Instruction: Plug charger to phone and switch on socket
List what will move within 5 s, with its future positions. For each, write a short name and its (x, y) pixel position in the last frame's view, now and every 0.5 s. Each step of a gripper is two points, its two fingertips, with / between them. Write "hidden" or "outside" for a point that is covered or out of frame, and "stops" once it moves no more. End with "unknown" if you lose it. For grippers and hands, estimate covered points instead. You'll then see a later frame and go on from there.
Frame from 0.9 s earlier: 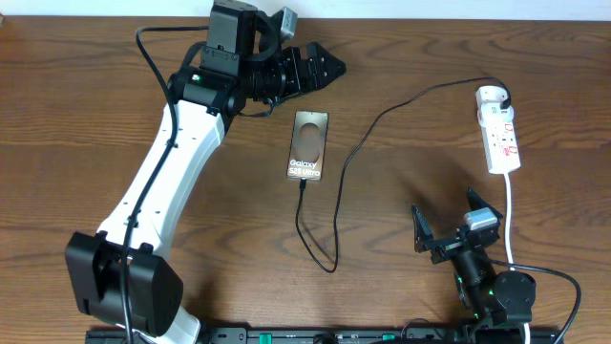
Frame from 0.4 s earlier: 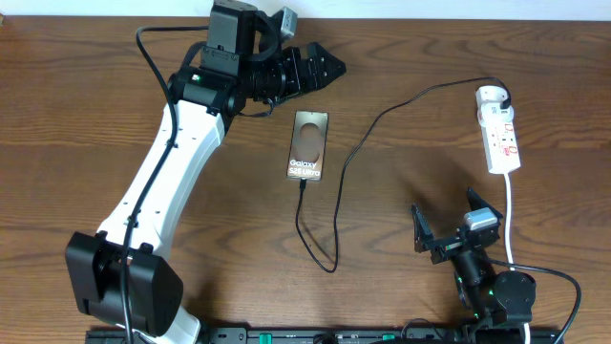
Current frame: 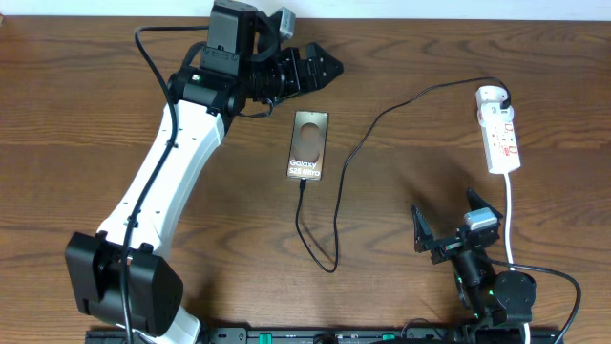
robot's left gripper: (308, 80)/(343, 68) (255, 111)/(301, 108) (214, 152)/(261, 149) (197, 196)/(238, 191) (186, 212)/(226, 206) (172, 205)/(215, 200) (161, 198)/(211, 199) stops

